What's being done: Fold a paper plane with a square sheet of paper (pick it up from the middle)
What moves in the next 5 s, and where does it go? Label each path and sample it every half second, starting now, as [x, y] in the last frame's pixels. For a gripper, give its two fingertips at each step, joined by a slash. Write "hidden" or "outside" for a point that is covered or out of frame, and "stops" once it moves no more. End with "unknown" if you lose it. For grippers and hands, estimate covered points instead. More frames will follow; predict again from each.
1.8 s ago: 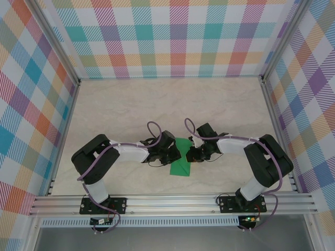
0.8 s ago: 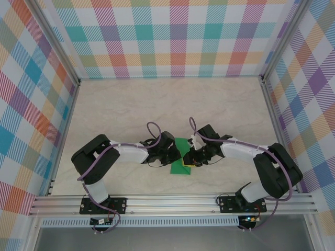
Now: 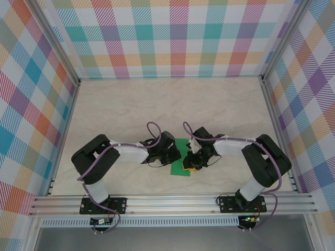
robot's right gripper: [184, 169]/[186, 170] [185, 169]/[188, 169] [185, 173]/[188, 174] [186, 174]/[188, 175] [189, 177]/[192, 178] [186, 168]/[188, 169] [187, 173]/[188, 173] [185, 169]/[186, 169] [187, 172]/[188, 172] [189, 176]/[191, 176] [186, 170]/[187, 170]

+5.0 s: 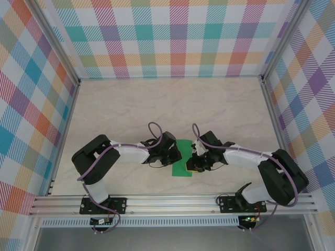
robot's left gripper: [179, 159]/[180, 159] [179, 158]/[181, 157] [185, 162]/[185, 162] [184, 166]/[184, 165] [181, 162]/[181, 162] [177, 158]/[178, 158] [172, 154]/[172, 154] [168, 149]/[169, 149] [177, 158]/[178, 158] stops

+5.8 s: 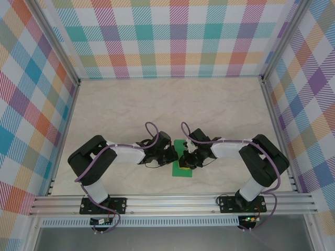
green paper sheet: [183, 158] [183, 158] [183, 158] [183, 158] [182, 158] [182, 158] [184, 154] [188, 150] [188, 151] stops
robot's left gripper: [177, 159]/[177, 159] [177, 159]/[177, 158] [177, 159]/[177, 158] [177, 159]/[177, 158] [175, 158]/[176, 158] [175, 159]/[176, 158] [169, 150]/[175, 148] [146, 154]/[154, 150] [132, 155]/[140, 150] [127, 156]/[135, 152] [161, 149]/[164, 148]
robot's right gripper: [179, 167]/[181, 168] [182, 170]/[184, 171] [186, 174]/[188, 174] [190, 176]/[194, 177] [188, 163]/[194, 165] [184, 162]/[189, 164] [186, 162]/[187, 162] [199, 147]/[199, 147] [197, 154]/[198, 154] [166, 156]/[174, 155] [195, 157]/[202, 160]

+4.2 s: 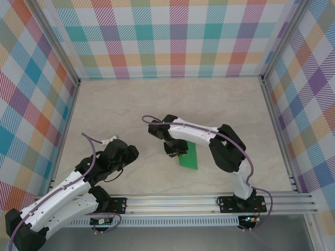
robot's left gripper: [127, 156]/[135, 151] [138, 155]/[143, 153] [175, 145]/[177, 144] [180, 146]/[181, 146] [178, 148]/[179, 148] [178, 148]/[179, 148] [178, 148]/[179, 148] [178, 149]/[179, 148] [171, 151]/[178, 150] [175, 164]/[185, 169] [182, 168]/[190, 179]
robot's right gripper: [179, 155]/[183, 154] [178, 151]/[185, 152] [196, 158]/[203, 161] [192, 163]/[200, 167] [189, 161]/[196, 164] [188, 161]/[194, 165] [186, 158]/[192, 161] [187, 154]/[192, 157] [187, 153]/[191, 155] [186, 152]/[190, 154] [185, 151]/[189, 153]

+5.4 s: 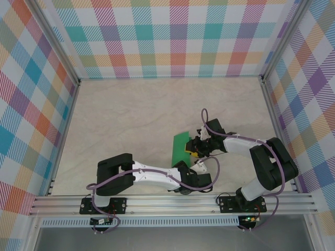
robot's left gripper: [181, 165]/[188, 176] [181, 165]/[188, 174] [185, 168]/[185, 168] [180, 165]/[180, 165] [176, 163]/[176, 163] [174, 160]/[174, 160] [172, 157]/[172, 157] stops
robot's right gripper: [185, 150]/[189, 153] [185, 150]/[188, 152] [185, 151]/[188, 153] [187, 151]/[192, 154] [189, 145]/[191, 146] [183, 143]/[184, 144] stops

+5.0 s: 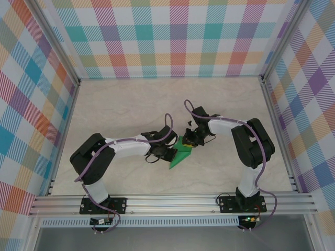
robot's right gripper: [183, 145]/[185, 145] [183, 145]/[185, 145] [186, 141]/[188, 141] [178, 150]/[179, 150] [179, 153]/[179, 154] [177, 154]/[178, 154] [178, 157]/[179, 158] [179, 158]/[180, 158] [180, 156]/[181, 157] [183, 153]/[184, 153] [185, 153]/[186, 154]

